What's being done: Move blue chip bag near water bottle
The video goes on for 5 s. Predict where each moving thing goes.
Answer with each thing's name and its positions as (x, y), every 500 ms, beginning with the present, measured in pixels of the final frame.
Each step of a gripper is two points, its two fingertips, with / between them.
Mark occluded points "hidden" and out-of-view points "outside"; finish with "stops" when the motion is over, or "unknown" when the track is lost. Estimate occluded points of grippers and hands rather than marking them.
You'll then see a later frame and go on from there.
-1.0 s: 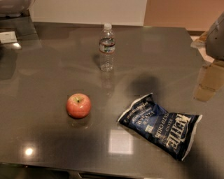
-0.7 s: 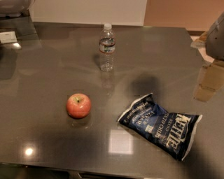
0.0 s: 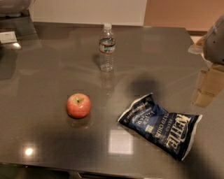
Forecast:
blue chip bag: (161, 127) (161, 127) (161, 127) (161, 127) (161, 127) (161, 127) (160, 122) (158, 115) (157, 102) (152, 87) (145, 74)
robot gripper: (197, 105)/(189, 51) (191, 119)/(183, 63) (185, 134)/(177, 74) (180, 144)/(172, 85) (176, 146)/(170, 93) (173, 148)/(168, 101) (171, 141)/(167, 107) (170, 130)/(167, 113) (168, 115)/(166, 103) (161, 97)/(159, 88) (152, 83)/(151, 74)

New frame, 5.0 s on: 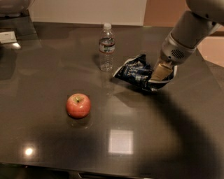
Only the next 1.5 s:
blue chip bag: (145, 74) (138, 68) (138, 70) (139, 74)
robot gripper: (152, 83)/(151, 74) (145, 76)/(144, 68) (142, 76)/(142, 64) (141, 77)/(142, 62)

